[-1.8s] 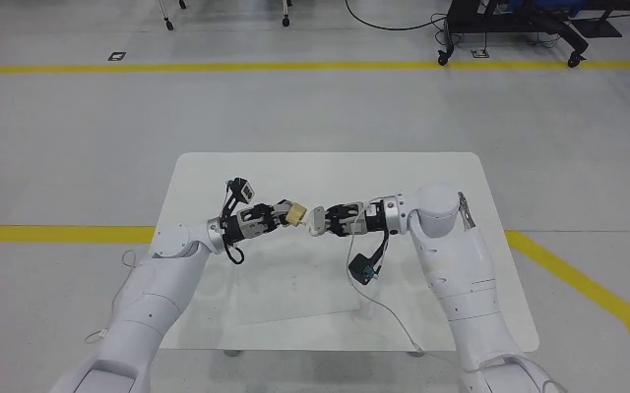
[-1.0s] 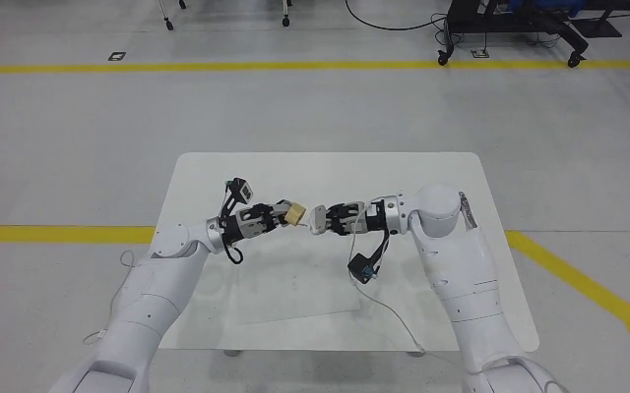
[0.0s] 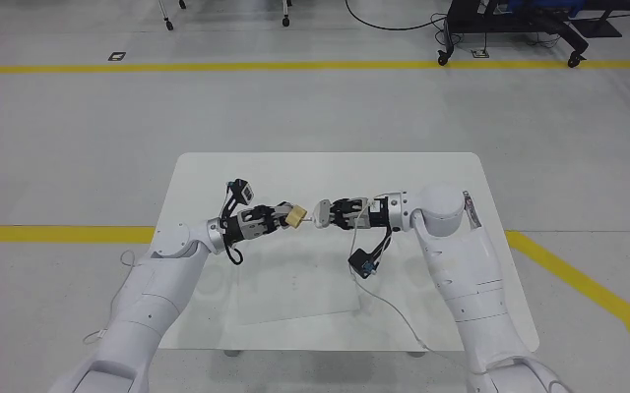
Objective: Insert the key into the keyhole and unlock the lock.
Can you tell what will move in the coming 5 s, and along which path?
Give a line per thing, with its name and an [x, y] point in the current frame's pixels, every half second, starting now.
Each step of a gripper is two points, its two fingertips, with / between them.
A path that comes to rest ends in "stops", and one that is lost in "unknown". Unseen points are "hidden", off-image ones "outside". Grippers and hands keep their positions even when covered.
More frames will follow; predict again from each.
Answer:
brass padlock: [293, 214] [295, 215] [296, 211] [296, 207] [296, 203] stops
small silver key: [310, 220] [312, 220] [314, 213] [316, 206] [316, 201] [313, 205] [313, 206] [312, 206] [310, 205] stops
robot's right gripper: [313, 217]/[313, 217] [314, 216]/[314, 215] [315, 214]/[315, 214] [319, 197]/[319, 197] [322, 198]/[322, 197] [318, 201]/[318, 201] [317, 202]/[317, 202] [317, 202]/[316, 201] [315, 200]/[315, 200] [312, 200]/[312, 200] [309, 200]/[309, 200]

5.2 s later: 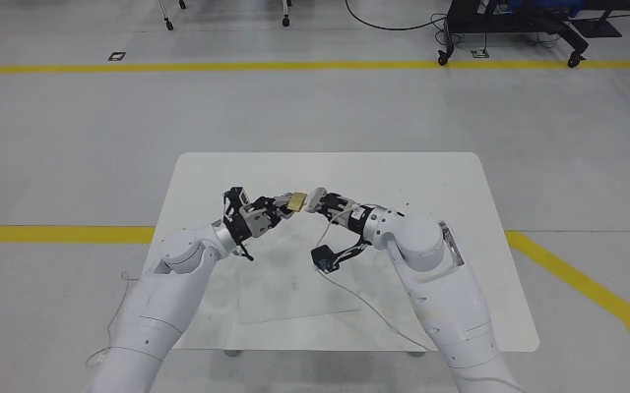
brass padlock: [293, 200] [294, 201] [294, 201] [294, 201] [292, 199] [295, 201] [289, 197] [282, 192] stops
robot's left gripper: [294, 198]/[294, 198] [296, 199]/[296, 198] [295, 199]/[295, 199] [294, 199]/[294, 199] [290, 195]/[289, 195] [294, 197]/[294, 197] [293, 198]/[293, 197] [281, 189]/[281, 188] stops
robot's right gripper: [309, 199]/[309, 199] [311, 198]/[310, 198] [310, 199]/[310, 198] [313, 202]/[307, 194] [318, 205]/[314, 198] [313, 201]/[313, 201] [313, 201]/[311, 197] [339, 223]/[333, 181] [337, 220]/[354, 167] [337, 202]/[363, 146] [346, 148]/[380, 103]

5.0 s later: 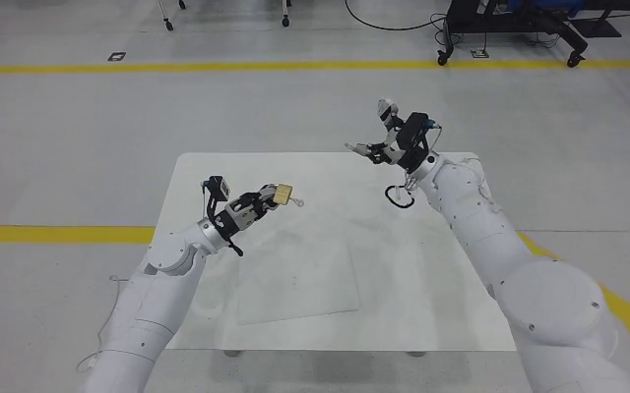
robot's right gripper: [346, 148]/[380, 103] [350, 146]/[386, 100] [345, 142]/[381, 102] [351, 140]/[379, 113] [333, 157]/[360, 133] [330, 160]/[357, 136] [345, 151]/[382, 126] [384, 132]/[432, 109] [402, 124]/[452, 108] [438, 114]/[459, 102] [489, 112]/[439, 143]

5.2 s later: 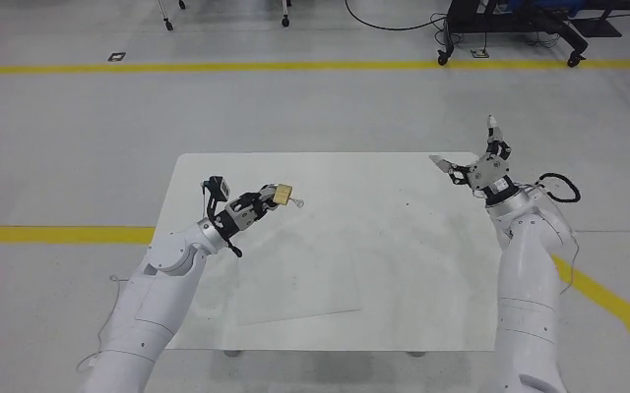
brass padlock: [280, 194] [280, 194] [280, 194] [280, 194] [294, 197] [298, 194] [299, 194] [300, 196] [301, 199] stops
small silver key: [296, 201] [296, 201] [296, 201] [296, 201] [310, 205] [315, 201] [316, 202] stops
robot's left gripper: [278, 189]/[278, 189] [278, 189]/[278, 189] [278, 189]/[278, 189] [278, 189]/[278, 189] [291, 192]/[291, 192] [298, 189]/[298, 189] [296, 189]/[296, 189] [298, 191]/[297, 191] [299, 194]/[299, 194] stops
robot's right gripper: [494, 116]/[430, 157] [476, 109]/[416, 157] [404, 136]/[414, 159] [352, 179]/[382, 177] [340, 192]/[363, 188] [323, 200]/[330, 206] [317, 201]/[324, 206] [316, 203]/[320, 207] [319, 206]/[319, 207] [318, 206]/[318, 206] [312, 199]/[317, 204]

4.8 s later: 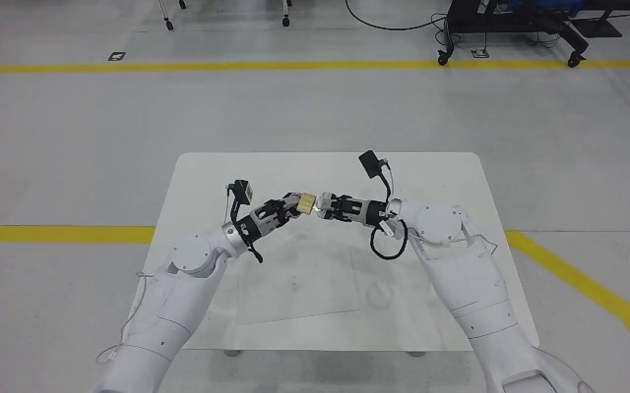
brass padlock: [303, 202] [301, 201] [298, 199] stops
small silver key: [317, 208] [314, 206] [311, 203] stops
robot's left gripper: [302, 198]/[302, 198] [295, 193]/[295, 192] stops
robot's right gripper: [315, 203]/[316, 203] [312, 195]/[327, 209] [312, 195]/[330, 210] [313, 194]/[330, 210] [315, 193]/[330, 204] [311, 195]/[316, 200] [311, 198]/[311, 198] [309, 195]/[314, 201] [304, 194]/[315, 210] [305, 198]/[307, 201] [308, 202]/[308, 202]

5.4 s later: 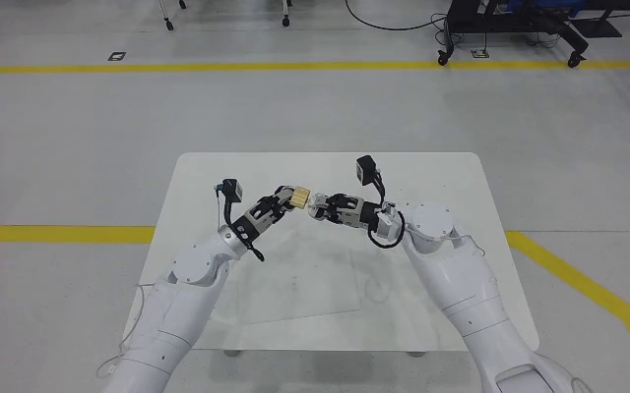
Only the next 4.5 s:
brass padlock: [296, 196] [298, 199] [301, 201] [302, 204] [300, 206] [299, 205] [300, 205] [298, 205] [294, 206] [293, 239]
small silver key: [309, 202] [312, 205] [315, 208] [318, 211] [316, 214] [314, 212] [316, 208] [314, 209] [307, 213] [301, 247]
robot's left gripper: [294, 190]/[294, 190] [298, 191]/[298, 191] [298, 192]/[298, 192] [300, 197]/[300, 197] [300, 199]/[300, 199] [296, 197]/[296, 197] [291, 196]/[291, 196] [288, 191]/[288, 191] [289, 194]/[289, 194] [295, 225]/[295, 225]
robot's right gripper: [308, 201]/[308, 202] [312, 203]/[312, 204] [316, 205]/[316, 205] [317, 210]/[317, 210] [313, 213]/[313, 214] [313, 210]/[313, 211] [316, 207]/[316, 208] [331, 187]/[324, 214] [345, 173]/[332, 232] [358, 168]/[347, 213]

